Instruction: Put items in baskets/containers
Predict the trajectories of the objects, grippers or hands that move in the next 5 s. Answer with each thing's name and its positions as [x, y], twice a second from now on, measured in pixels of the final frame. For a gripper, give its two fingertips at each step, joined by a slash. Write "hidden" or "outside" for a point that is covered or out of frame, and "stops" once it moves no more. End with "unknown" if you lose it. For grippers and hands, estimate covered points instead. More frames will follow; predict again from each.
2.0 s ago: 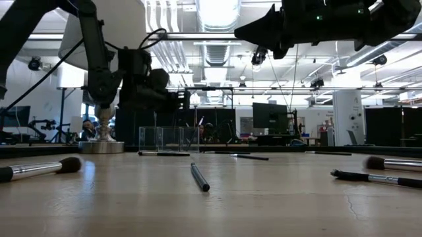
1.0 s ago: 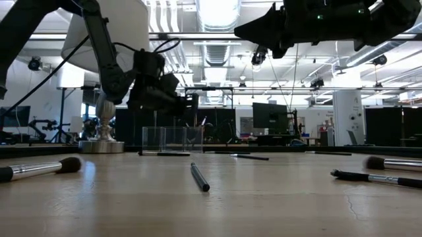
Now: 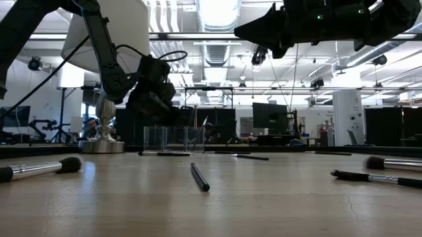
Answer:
thin black makeup brush: [250, 157] [250, 157] [250, 157] [250, 157] [250, 157] [250, 157] [250, 157] [250, 157] [253, 155] [262, 152] [276, 152]
black brush with silver ferrule: [178, 126] [178, 133] [177, 136] stops
robot's left gripper: [174, 122]/[175, 122] [175, 123]/[177, 123] [178, 115]/[180, 115] [186, 112]/[188, 112] [180, 134]/[180, 134] [163, 121]/[163, 121] [141, 113]/[141, 113] [139, 116]/[139, 116] [139, 117]/[139, 117] [144, 112]/[144, 112] [175, 91]/[175, 91]
robot's right gripper: [233, 32]/[233, 33] [233, 32]/[233, 32] [233, 32]/[233, 32] [233, 32]/[233, 32] [234, 40]/[234, 40] [242, 88]/[242, 89] [233, 140]/[239, 141] [228, 156]/[233, 155] [228, 157]/[228, 157] [221, 125]/[221, 125] [208, 56]/[208, 56]

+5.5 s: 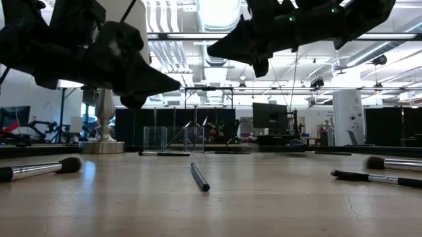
thin black makeup brush: [289, 153] [320, 159] [349, 156] [368, 155] [367, 155] [367, 155] [366, 155] [365, 155] [364, 154] [343, 148] [280, 154]
robot's left gripper: [176, 85]/[176, 85] [164, 102]/[164, 102] [156, 108]/[156, 108] [156, 108]/[156, 108] [156, 109]/[156, 109] [154, 112]/[154, 112] [154, 112]/[154, 112] [154, 113]/[154, 113] [154, 113]/[154, 113] [156, 109]/[156, 109] [155, 82]/[155, 82]
robot's right gripper: [207, 53]/[207, 54] [255, 107]/[255, 107] [328, 145]/[328, 145] [341, 129]/[343, 128] [334, 137]/[340, 135] [335, 150]/[340, 149] [339, 157]/[342, 156] [335, 160]/[338, 159] [335, 159]/[335, 159] [313, 125]/[313, 125] [277, 83]/[278, 83]

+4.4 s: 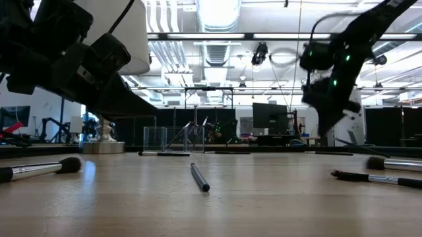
thin black makeup brush: [357, 146] [287, 153] [253, 155] [251, 155] [241, 157] [245, 158] [243, 158] [241, 159] [243, 158] [249, 158] [252, 158]
robot's left gripper: [155, 113]/[155, 113] [156, 85]/[156, 85] [172, 94]/[172, 91] [159, 94]/[158, 93] [156, 98]/[155, 98] [155, 100]/[154, 100] [153, 103]/[152, 102] stops
robot's right gripper: [319, 135]/[319, 135] [283, 88]/[283, 88] [264, 107]/[264, 107] [241, 144]/[242, 143] [225, 161]/[226, 159] [233, 136]/[232, 135] [249, 140]/[241, 136] [246, 142]/[237, 138] [245, 161]/[236, 157] [243, 168]/[239, 166] [228, 165]/[228, 165]

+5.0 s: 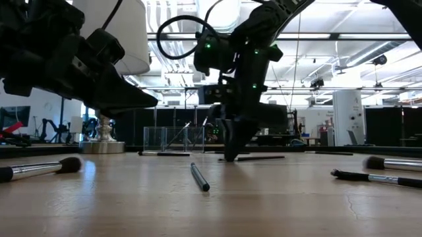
thin black makeup brush: [252, 158] [233, 159] [218, 157] [217, 159] [217, 159] [217, 159] [213, 155] [203, 145] [191, 133] [179, 120] [172, 115]
robot's left gripper: [153, 104]/[153, 103] [143, 96]/[143, 96] [144, 96]/[144, 94] [139, 93]/[138, 92] [137, 99]/[137, 98] [137, 102]/[136, 101] [135, 103]/[135, 102] [136, 99]/[136, 99] [158, 95]/[157, 91] [172, 99]/[173, 96] [177, 95]/[178, 92]
robot's right gripper: [228, 165]/[228, 165] [205, 162]/[205, 162] [185, 151]/[185, 151] [188, 149]/[188, 149] [181, 155]/[184, 155] [180, 168]/[181, 168] [174, 150]/[174, 150] [168, 120]/[168, 120] [177, 80]/[178, 81] [175, 74]/[175, 74] [173, 71]/[173, 71]

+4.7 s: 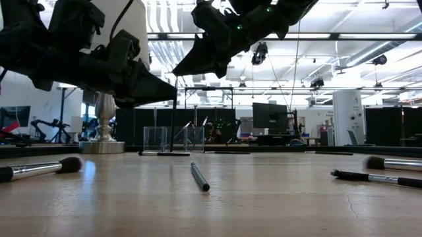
thin black makeup brush: [174, 115] [171, 114] [168, 113] [164, 109] [154, 94] [151, 87] [157, 90] [162, 94] [164, 101] [167, 108] [171, 110]
robot's left gripper: [175, 96]/[176, 93] [180, 90]/[181, 87] [180, 91]/[180, 90] [171, 94]/[171, 94] [159, 83]/[159, 83] [156, 94]/[156, 94] [164, 94]/[165, 94] [163, 90]/[163, 90] [161, 96]/[162, 96] [168, 106]/[169, 106] [173, 104]/[174, 105]
robot's right gripper: [174, 73]/[174, 73] [173, 70]/[173, 70] [171, 67]/[171, 67] [195, 69]/[196, 70] [223, 60]/[223, 60] [223, 55]/[223, 55] stops

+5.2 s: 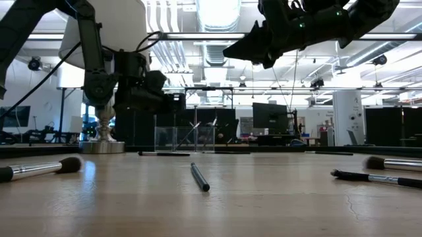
thin black makeup brush: [174, 111] [174, 116] [174, 119] [171, 126] [169, 133] stops
robot's left gripper: [176, 106]/[177, 106] [170, 113]/[170, 113] [165, 116]/[170, 116] [163, 103]/[169, 104] [167, 94]/[170, 94] [170, 78]/[170, 78] [150, 98]/[150, 98] [134, 107]/[134, 107] [133, 111]/[133, 111] stops
robot's right gripper: [223, 54]/[223, 54] [223, 54]/[223, 54] [223, 54]/[223, 54] [223, 54]/[223, 54] [223, 54]/[223, 54] [223, 55]/[223, 55] [231, 79]/[231, 79] [217, 96]/[220, 98] [293, 117]/[299, 115] [301, 132]/[310, 130] [308, 151]/[316, 149]

